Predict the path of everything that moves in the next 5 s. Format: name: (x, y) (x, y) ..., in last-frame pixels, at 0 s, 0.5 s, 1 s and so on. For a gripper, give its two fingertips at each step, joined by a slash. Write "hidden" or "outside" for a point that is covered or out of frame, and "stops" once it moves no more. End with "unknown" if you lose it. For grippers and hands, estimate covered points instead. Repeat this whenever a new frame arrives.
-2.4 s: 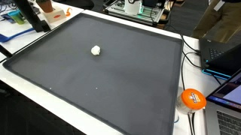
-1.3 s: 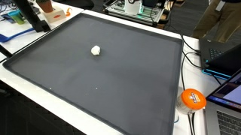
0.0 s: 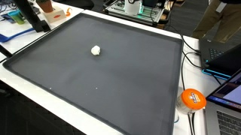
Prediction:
gripper: outside outside/(107, 2) (85, 21)/(105, 30) (84, 33)/(102, 41) (83, 35)/(101, 43) (85, 44)/(100, 50) (83, 45)/(97, 52) (84, 46)/(97, 53) (87, 48)/(100, 55) (88, 49)/(101, 56) (82, 46)/(95, 53)

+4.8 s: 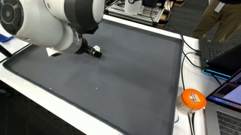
gripper: (86, 48)/(99, 55) (80, 43)/(93, 51) (84, 43)/(95, 51) (84, 42)/(95, 50) (83, 44)/(92, 52) (87, 36)/(96, 43) (88, 39)/(98, 46) (91, 40)/(100, 46) (91, 40)/(100, 45) (88, 40)/(96, 46) (90, 43)/(99, 49)

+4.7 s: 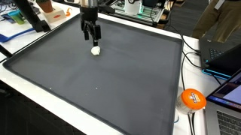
gripper: (87, 40)/(95, 46) (89, 45)/(97, 51) (88, 46)/(96, 51) (87, 42)/(96, 48) (94, 40)/(102, 47) (95, 42)/(104, 49) (85, 37)/(93, 44) (80, 30)/(94, 35) (88, 26)/(103, 30) (92, 32)/(106, 38) (95, 39)/(104, 46)

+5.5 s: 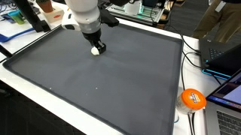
gripper: (93, 45)/(101, 53) (93, 48)/(98, 53) (95, 50)/(96, 51) (93, 48)/(98, 53) (86, 36)/(98, 48) (81, 17)/(95, 30) (78, 18)/(94, 29) (75, 13)/(91, 24) (81, 28)/(95, 39) (85, 36)/(98, 47) (87, 41)/(99, 51)

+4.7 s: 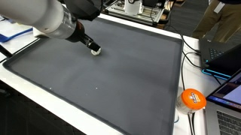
gripper: (86, 37)/(98, 48) (88, 42)/(100, 52) (89, 43)/(100, 52) (89, 43)/(101, 53) (90, 45)/(102, 54) (89, 45)/(101, 54) (81, 51)/(92, 60) (73, 45)/(85, 53) (76, 35)/(90, 40) (72, 38)/(84, 47) (72, 39)/(81, 47)

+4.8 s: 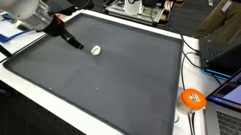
gripper: (73, 39)/(82, 48) (73, 37)/(83, 44) (73, 33)/(84, 37) (77, 36)/(87, 42) (86, 34)/(96, 40) (85, 35)/(95, 41) (86, 38)/(94, 44) (88, 38)/(97, 45) (92, 38)/(101, 44) (89, 38)/(98, 45) (91, 41)/(101, 49)

